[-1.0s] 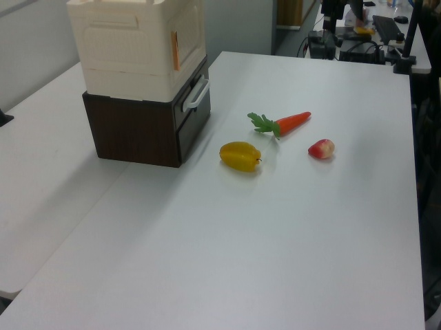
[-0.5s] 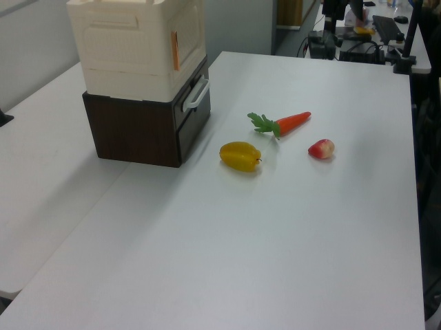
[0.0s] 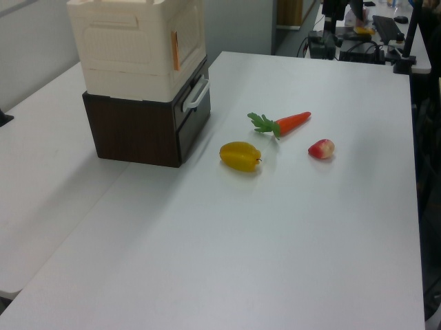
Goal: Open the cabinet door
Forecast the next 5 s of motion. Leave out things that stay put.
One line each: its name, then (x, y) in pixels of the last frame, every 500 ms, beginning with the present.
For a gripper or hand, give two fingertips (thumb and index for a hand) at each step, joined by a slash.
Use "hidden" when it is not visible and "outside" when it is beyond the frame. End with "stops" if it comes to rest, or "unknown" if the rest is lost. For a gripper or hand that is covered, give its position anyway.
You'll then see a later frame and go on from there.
gripper: (340, 21)/(329, 30) (338, 22)/(328, 31) (339, 22)/(328, 30) (338, 22)/(328, 30) (338, 22)/(328, 30) (338, 22)/(329, 30) (334, 24)/(327, 31) (306, 31)/(300, 36) (254, 39)/(245, 46) (230, 35)/(221, 43) (216, 31)/(205, 40)

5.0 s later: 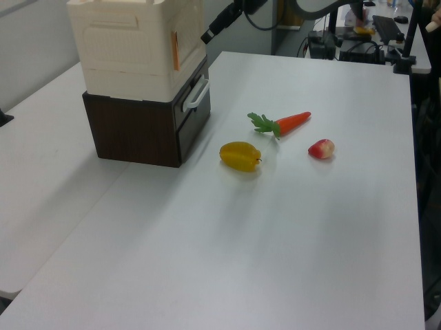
cream cabinet door with orange handle: (187, 34) (187, 34) (187, 34) (187, 34) (187, 34) (186, 34) (185, 34) (189, 34) (197, 34) (212, 32) (230, 27)
human hand: (435, 23)/(433, 19) (434, 27)/(429, 22) (432, 27)/(427, 22) (432, 27)/(426, 22) (431, 27)/(425, 22) (430, 28)/(425, 23) (434, 31)/(429, 25) (438, 33)/(433, 28) (440, 34)/(435, 30) outside outside
gripper: (216, 31)/(204, 40) (204, 41)/(192, 50) (192, 47)/(180, 55) (185, 48)/(177, 54) (181, 49)/(175, 54) (178, 52)/(173, 56) (176, 54)/(174, 55) (180, 54)/(178, 56) (196, 55)/(194, 56) (233, 56)/(229, 59) (287, 55)/(272, 64)

